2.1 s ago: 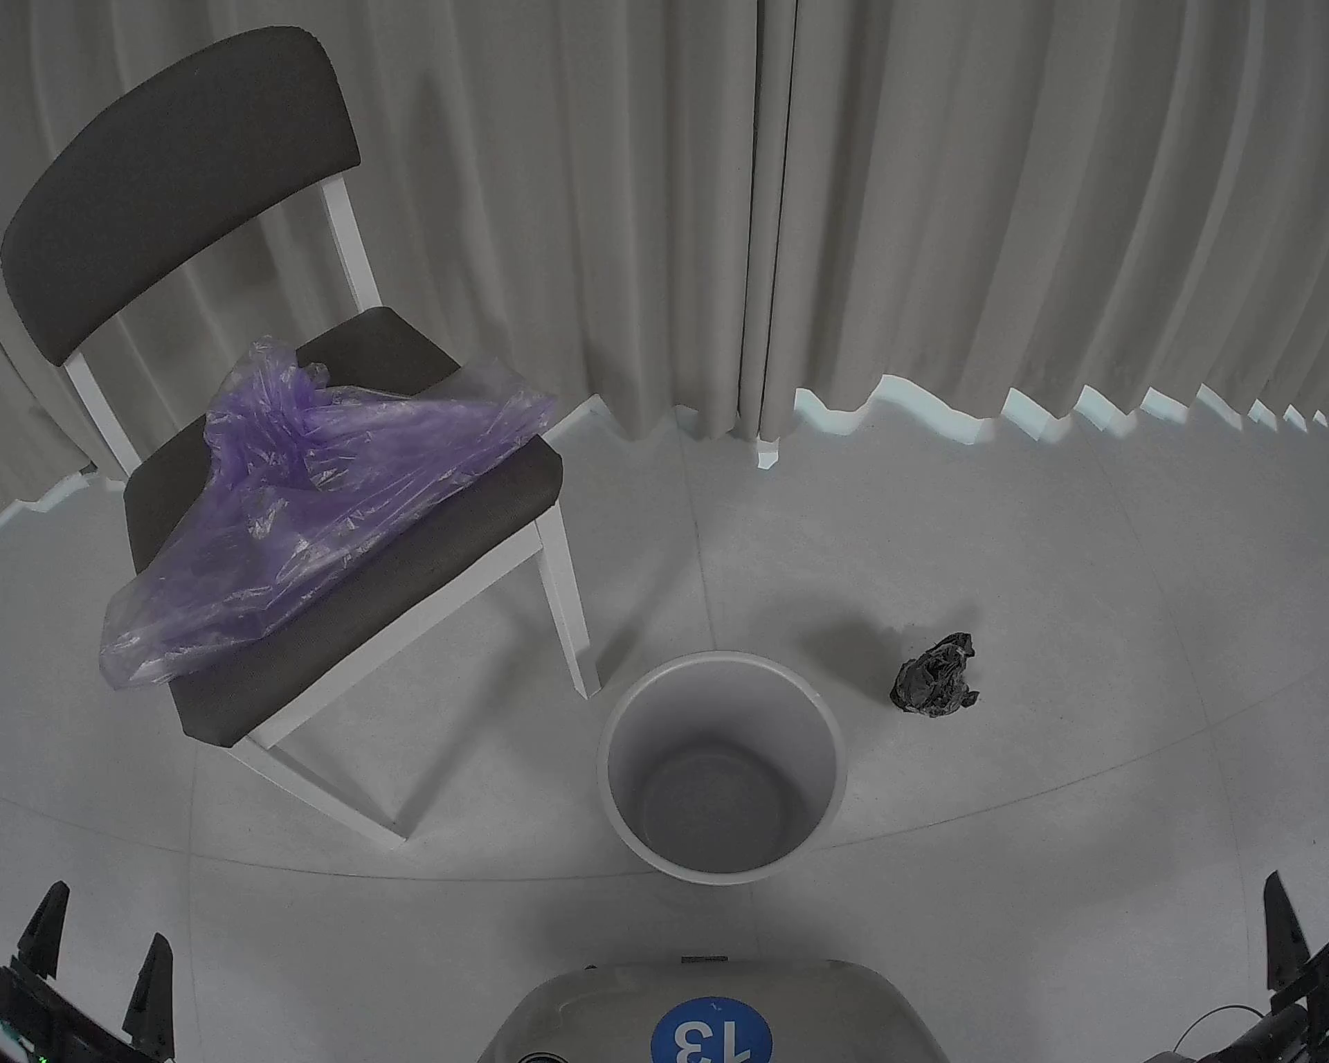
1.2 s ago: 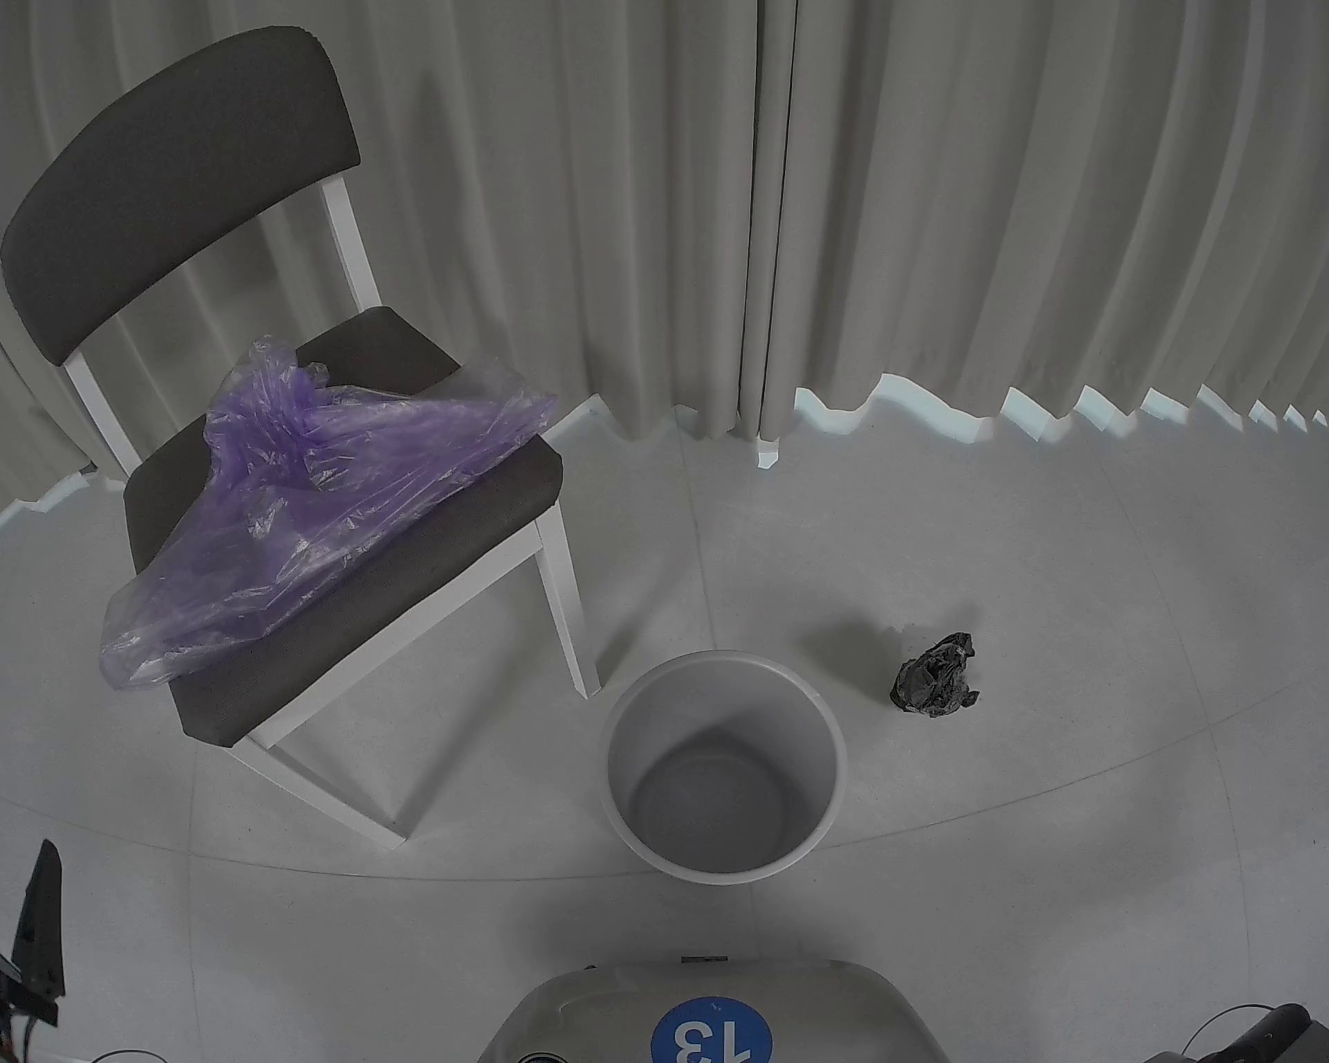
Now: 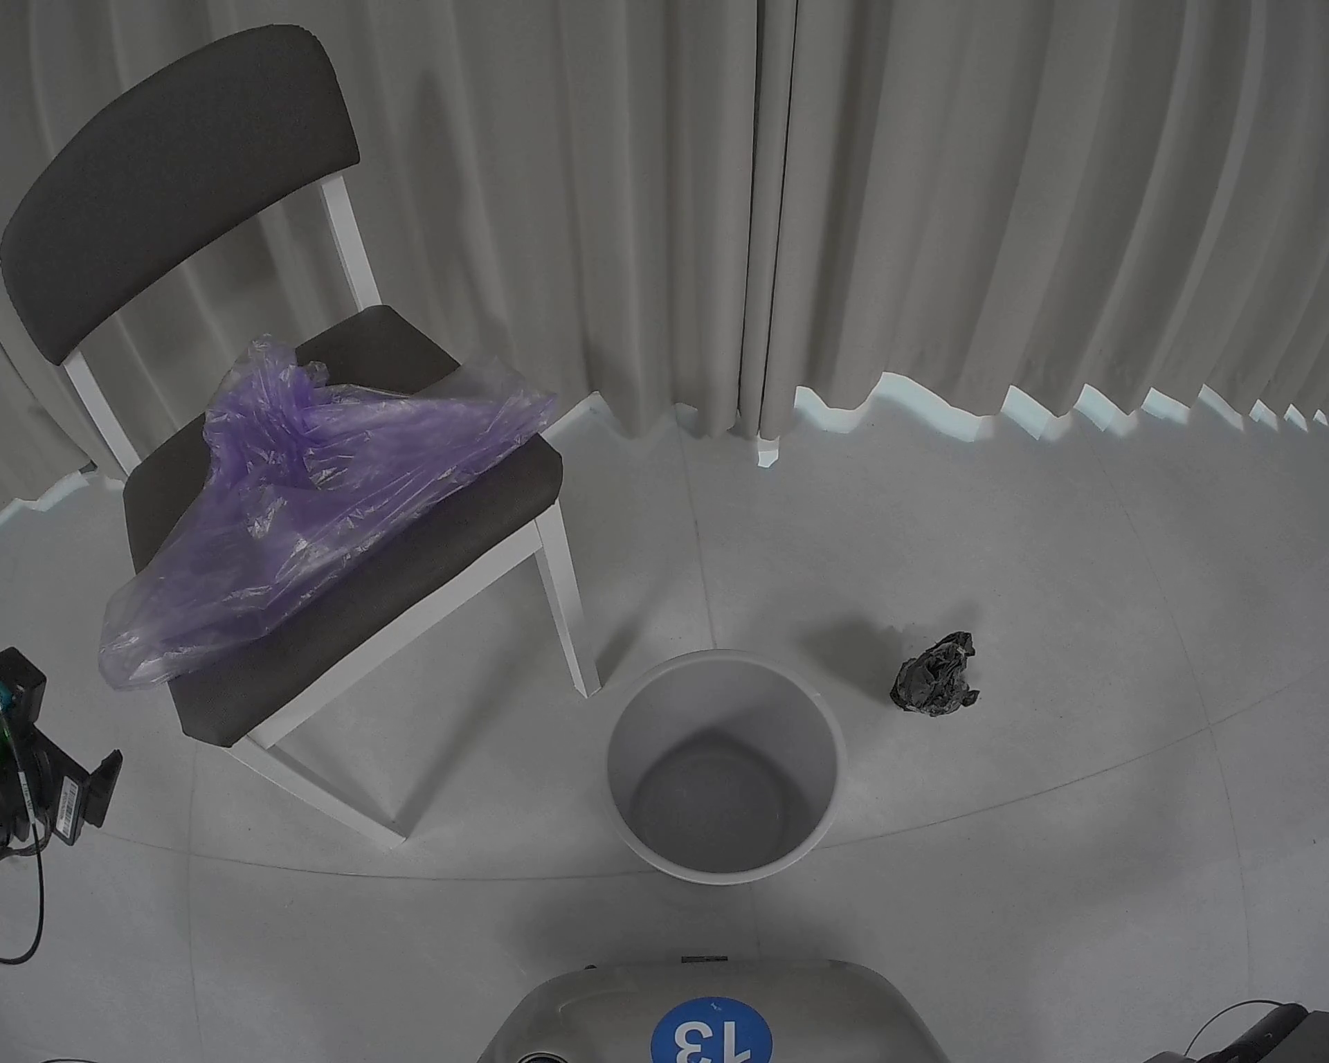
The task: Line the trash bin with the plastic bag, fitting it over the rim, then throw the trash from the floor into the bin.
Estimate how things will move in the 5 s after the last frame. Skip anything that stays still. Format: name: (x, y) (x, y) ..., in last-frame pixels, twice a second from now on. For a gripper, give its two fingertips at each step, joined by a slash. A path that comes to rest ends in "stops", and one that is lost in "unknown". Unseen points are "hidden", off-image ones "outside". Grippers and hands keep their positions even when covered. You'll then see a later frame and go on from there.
purple plastic bag: (303, 500) (303, 500) (303, 500) (304, 499) (305, 498) (304, 495) (306, 486) (310, 475) (315, 465) (340, 438) (370, 407)
robot's left gripper: (25, 679)/(119, 763) (46, 613)/(132, 695) (63, 592)/(143, 670) (75, 571)/(151, 646) (82, 563)/(147, 628) (109, 582)/(113, 586) (90, 502)/(94, 505) (99, 476)/(103, 479) (143, 429)/(148, 431) (177, 327)/(182, 329) (230, 201)/(236, 201)
robot's right gripper: outside outside outside outside outside outside outside outside (1291, 568)/(1320, 566) (1233, 552)/(1266, 544) (1143, 514)/(1208, 513)

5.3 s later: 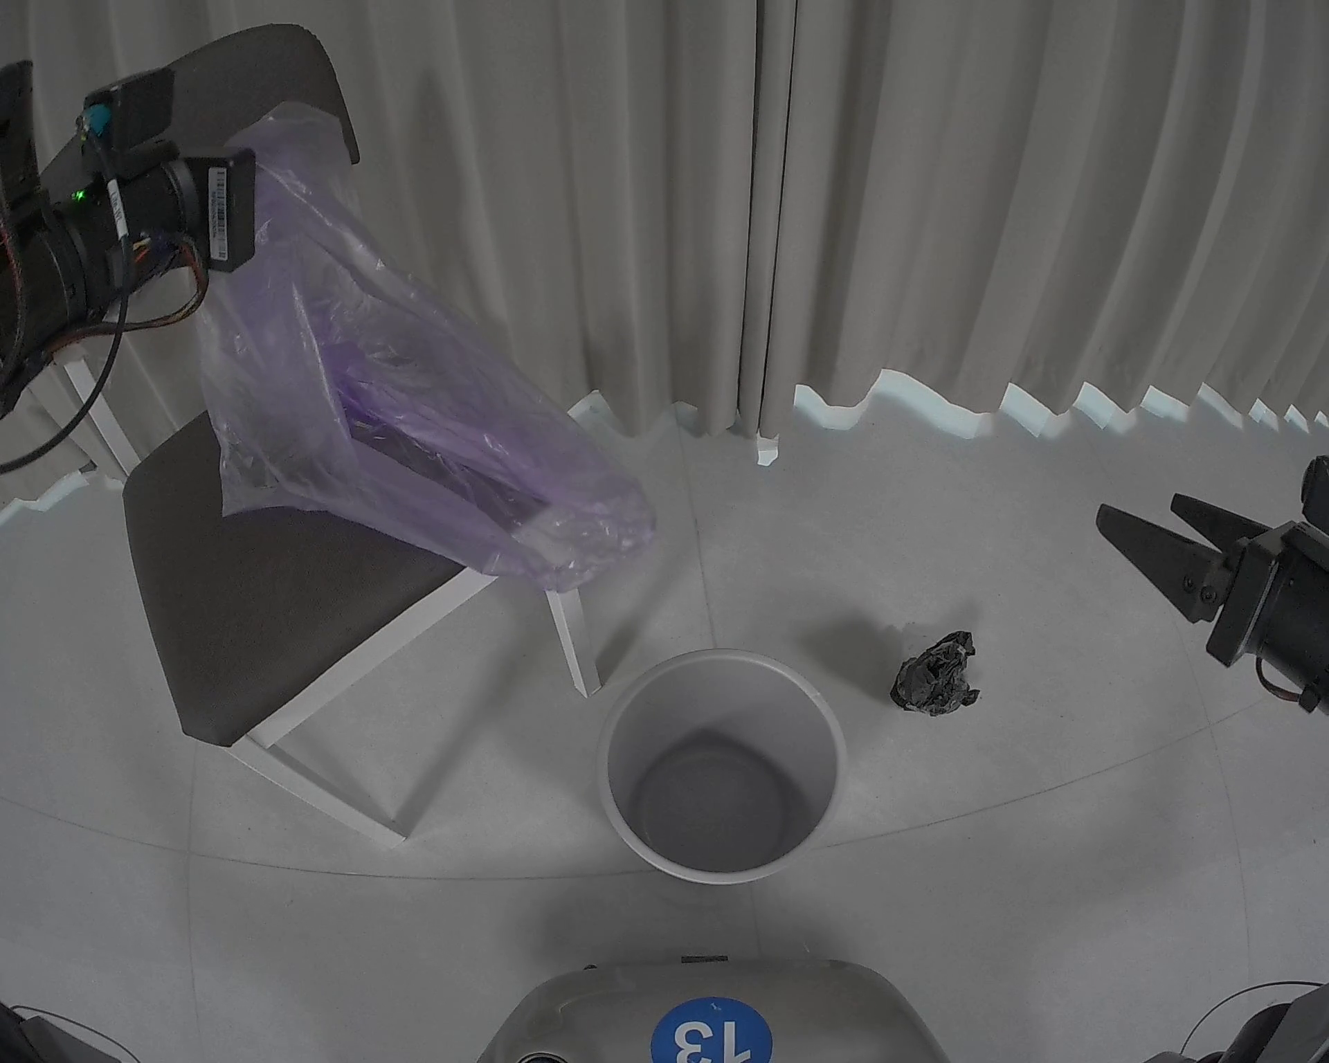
purple plastic bag: (388, 388) (403, 405) (424, 411) (457, 399) (461, 383) (459, 367) (457, 362) (473, 358) (484, 356) (491, 354) (498, 354)
robot's left gripper: (282, 147)/(288, 147) (320, 129)/(326, 129) (373, 95)/(381, 95) (390, 62)/(399, 61) (399, 20)/(408, 19) outside outside outside stops
robot's right gripper: (1096, 524)/(1167, 513) (1004, 590)/(1089, 557) (868, 677)/(986, 614) (771, 755)/(905, 646) (750, 787)/(879, 672) (721, 744)/(849, 638) (673, 678)/(809, 584) (650, 683)/(784, 591) (642, 681)/(776, 590) (662, 678)/(797, 587) (735, 630)/(742, 625)

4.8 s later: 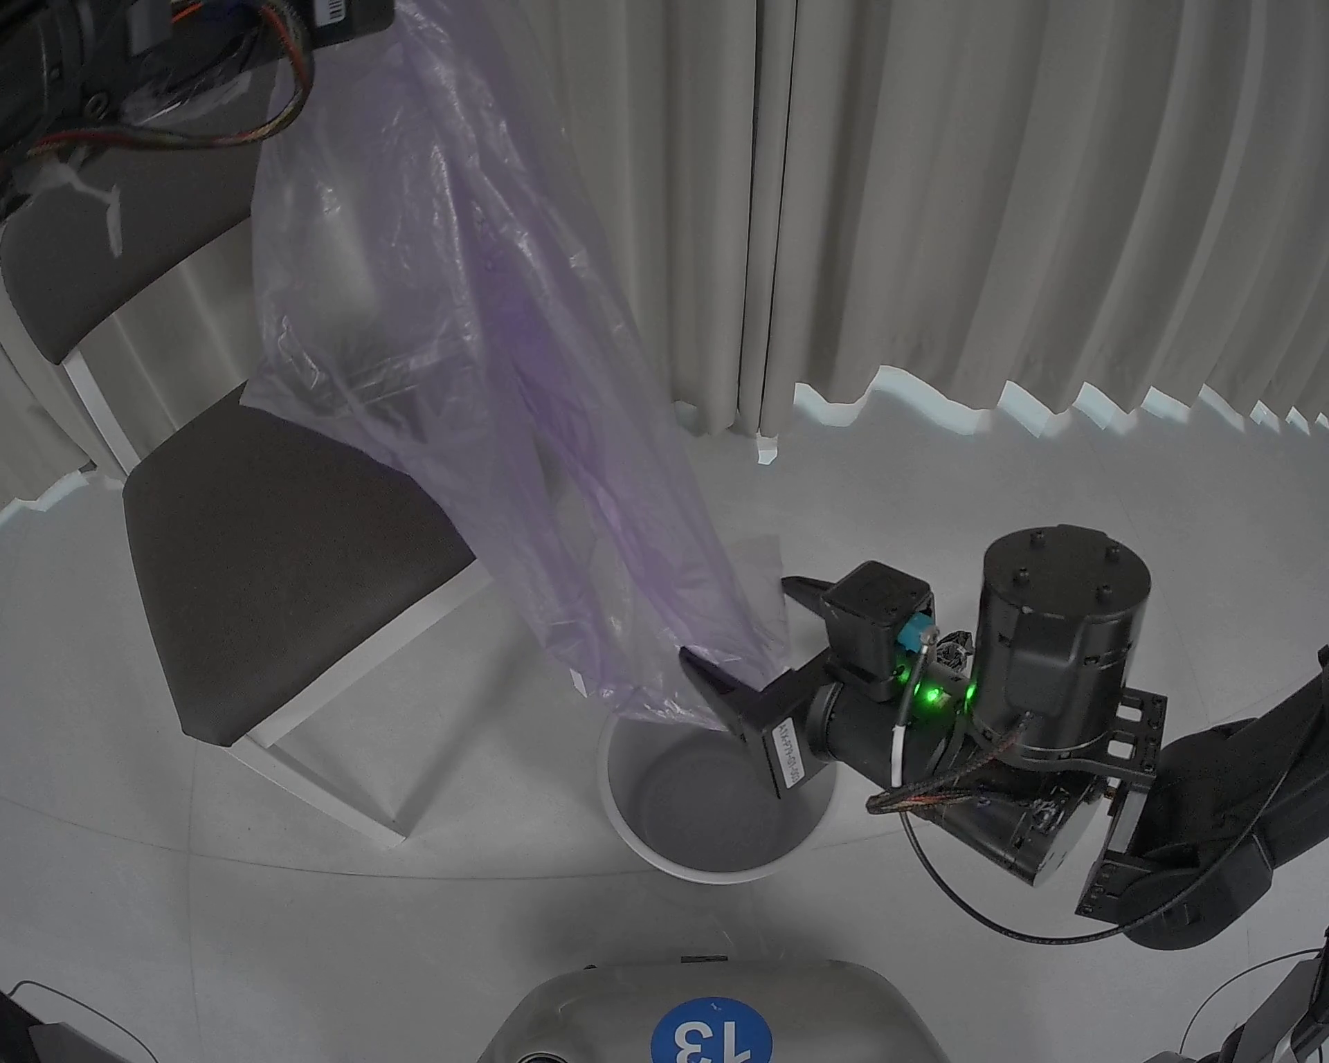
purple plastic bag: (494, 353) (508, 363) (580, 421) (691, 562) (773, 723) (817, 808) (815, 813) (779, 799) (768, 833) (761, 833) (751, 806)
robot's left gripper: outside outside (496, 15)/(506, 14) (552, 355)/(562, 357) (607, 531)/(617, 535) (587, 654)/(596, 657) (574, 685)/(582, 688) (546, 718)/(553, 720) (567, 748)/(574, 749) (573, 757)/(579, 758) (587, 718)/(593, 719)
robot's right gripper: (697, 655)/(773, 604) (747, 626)/(753, 621) (874, 615)/(880, 611) (1042, 669)/(1046, 666) (1091, 750)/(1096, 746) (1108, 758)/(1112, 755) (1089, 777)/(1094, 774) (1029, 748)/(1033, 745) (995, 784)/(999, 781) (962, 786)/(966, 784) (949, 740)/(953, 739)

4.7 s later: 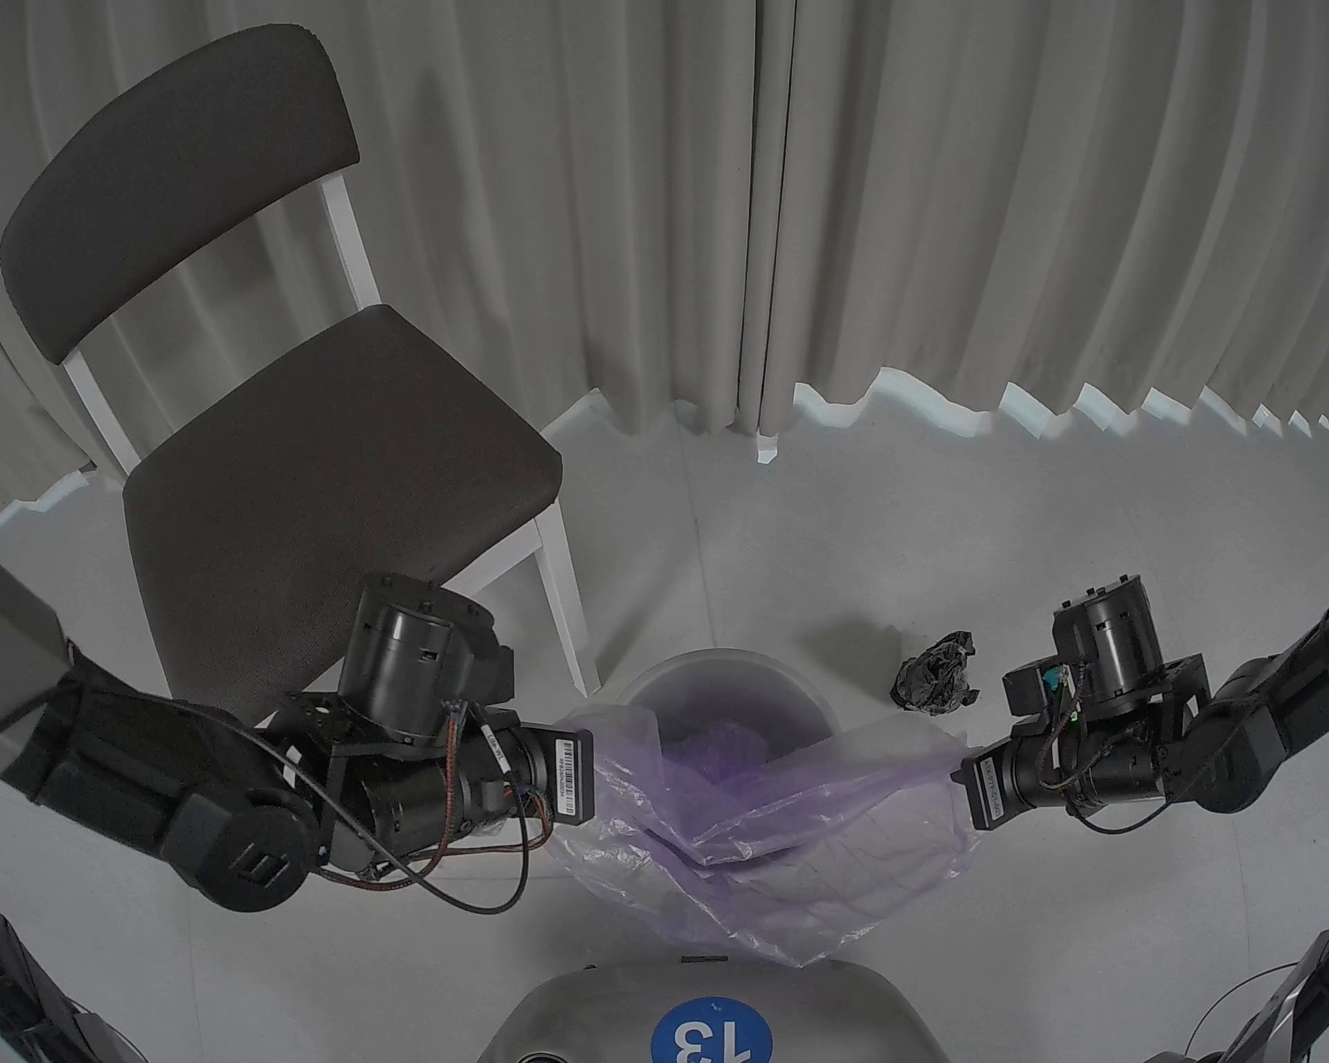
purple plastic bag: (758, 824) (746, 795) (740, 798) (736, 818) (729, 828) (732, 820) (754, 802) (743, 813) (726, 824) (727, 821) (744, 811)
robot's left gripper: (579, 748)/(585, 749) (579, 707)/(584, 708) (562, 735)/(567, 735) (532, 762)/(538, 763) (519, 775)/(525, 777) (549, 760)/(554, 761) (595, 740)/(600, 740) (570, 773)/(576, 774) (509, 772)/(515, 773) (541, 765)/(547, 765) (575, 753)/(580, 754)
robot's right gripper: (955, 775)/(959, 773) (943, 732)/(947, 731) (946, 796)/(949, 794) (949, 812)/(953, 810) (955, 821)/(959, 819) (928, 812)/(932, 810) (945, 768)/(949, 767) (944, 781)/(948, 780) (938, 815)/(942, 813) (919, 795)/(923, 794) (938, 758)/(942, 758)

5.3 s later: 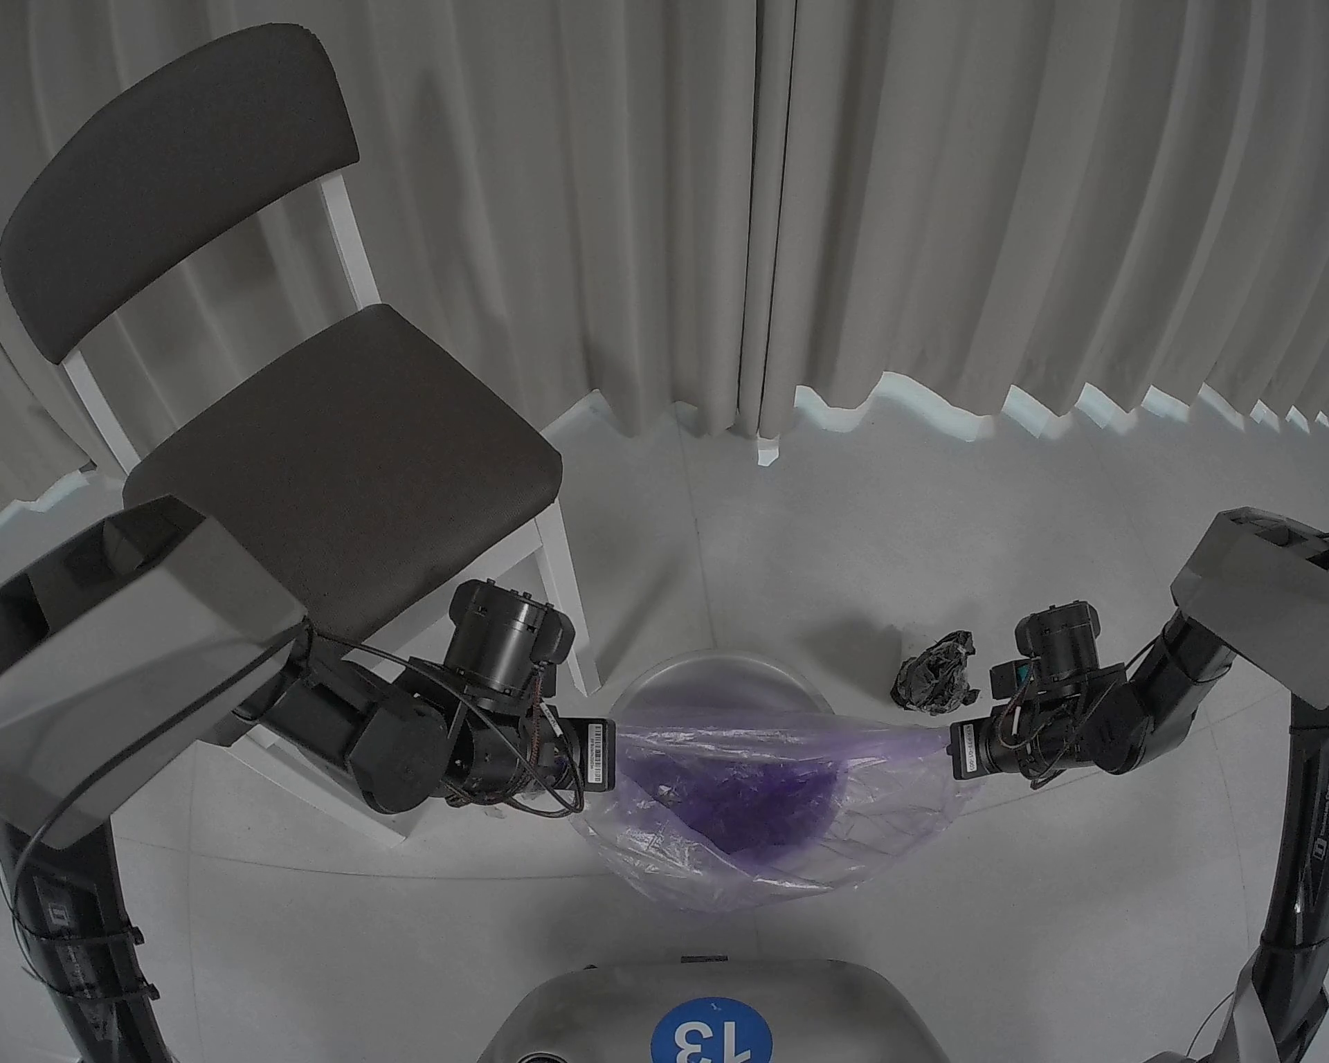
purple plastic bag: (754, 806) (750, 799) (746, 792) (743, 785) (739, 778) (736, 770) (733, 770) (735, 799) (735, 826) (731, 818) (737, 808)
robot's left gripper: (591, 758)/(596, 758) (556, 774)/(561, 774) (577, 733)/(582, 733) (561, 751)/(566, 751) (545, 732)/(550, 731) (520, 702)/(525, 701) (521, 719)/(525, 718) (518, 729)/(523, 728) (511, 762)/(515, 762) (535, 755)/(540, 755) (582, 728)/(586, 728)
robot's right gripper: (950, 753)/(954, 753) (909, 783)/(913, 782) (918, 761)/(922, 761) (930, 775)/(934, 774) (935, 780)/(939, 779) (958, 733)/(962, 732) (958, 759)/(962, 758) (975, 794)/(979, 794) (982, 831)/(986, 830) (934, 830)/(938, 829) (965, 759)/(969, 759)

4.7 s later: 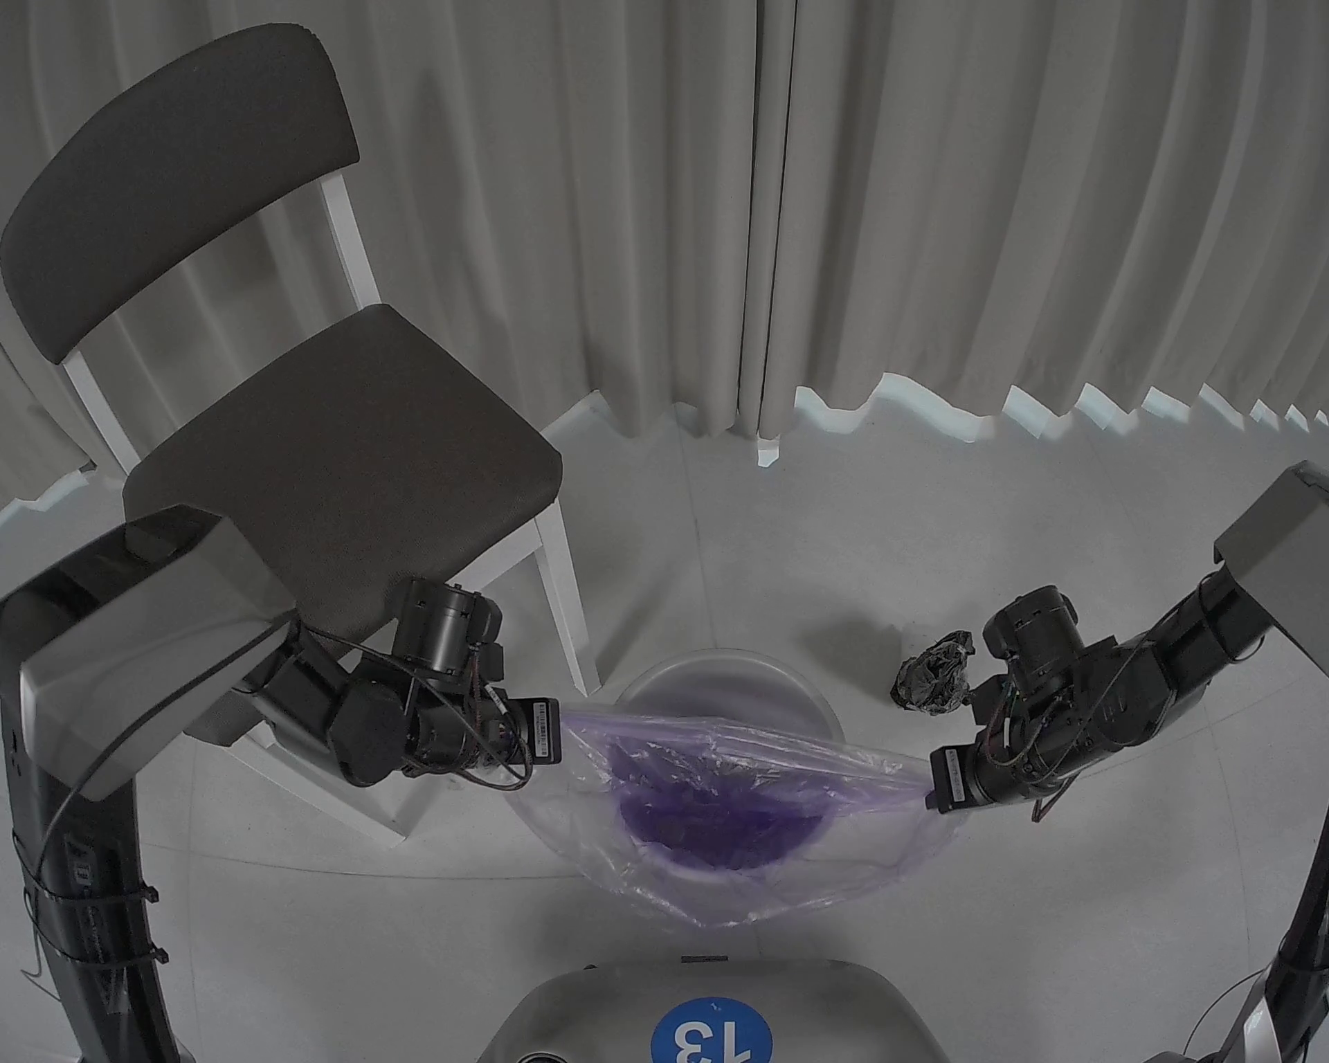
robot's left gripper: (552, 735)/(556, 735) (588, 747)/(592, 747) (536, 738)/(541, 738) (605, 705)/(610, 705) (600, 728)/(605, 728) (575, 737)/(580, 737) (595, 724)/(600, 724) (590, 722)/(595, 722) stops
robot's right gripper: (933, 804)/(937, 803) (971, 776)/(975, 776) (926, 810)/(930, 810) (930, 781)/(934, 781) (926, 807)/(930, 807) (901, 831)/(905, 830) (939, 806)/(942, 805) (895, 826)/(975, 808) (880, 776)/(966, 753) (832, 796)/(924, 757) (771, 754)/(870, 698)

